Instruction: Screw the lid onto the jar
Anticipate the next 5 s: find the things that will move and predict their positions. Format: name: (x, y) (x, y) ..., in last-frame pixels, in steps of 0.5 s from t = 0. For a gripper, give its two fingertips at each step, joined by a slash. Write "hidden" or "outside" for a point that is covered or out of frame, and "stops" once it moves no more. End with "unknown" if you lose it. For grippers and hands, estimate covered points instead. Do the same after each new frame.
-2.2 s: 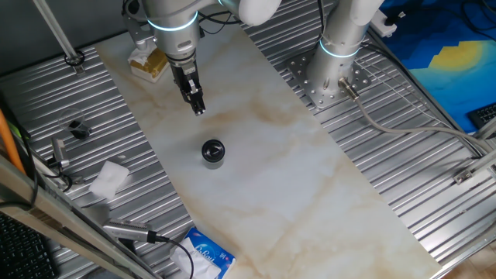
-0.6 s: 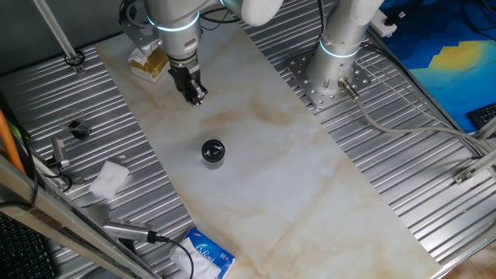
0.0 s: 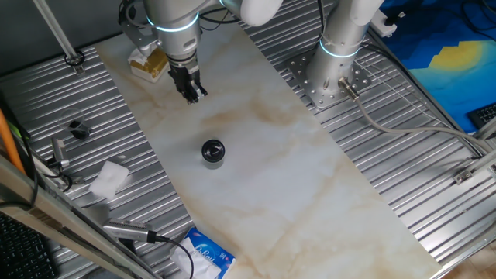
gripper: (192, 103)/(192, 103) (192, 103)/(192, 103) (190, 110)/(190, 110) (191, 109)/(191, 109) (190, 110)/(190, 110) (190, 110)/(190, 110) (191, 109)/(191, 109) (198, 123)/(198, 123) (206, 138)/(206, 138) stops

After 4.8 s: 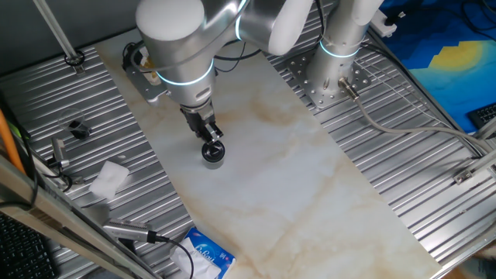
gripper: (206, 138)/(206, 138) (207, 138)/(207, 138) (212, 149)/(212, 149) (216, 159)/(216, 159) (220, 162)/(214, 157) (224, 165)/(213, 155) (223, 165)/(212, 155) (226, 165)/(210, 150) (225, 166)/(208, 151) (223, 163)/(207, 148) (222, 159)/(205, 145)

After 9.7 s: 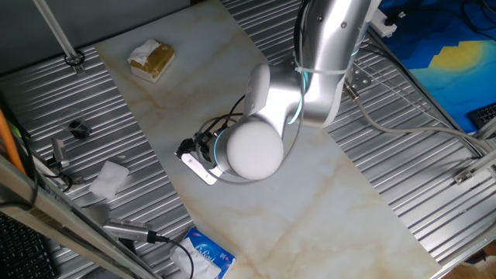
gripper: (222, 161)/(202, 143) (220, 159)/(204, 144) (220, 159)/(204, 144) (220, 158)/(204, 144) (219, 158)/(204, 143) (219, 157)/(204, 142) (219, 155)/(204, 140) stops

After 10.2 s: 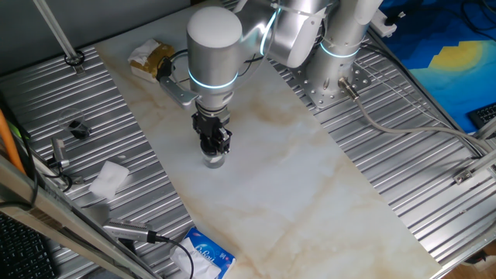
gripper: (219, 152)/(204, 138) (221, 153)/(201, 137) (222, 151)/(200, 137) (224, 149)/(199, 139) (225, 146)/(198, 142) stops

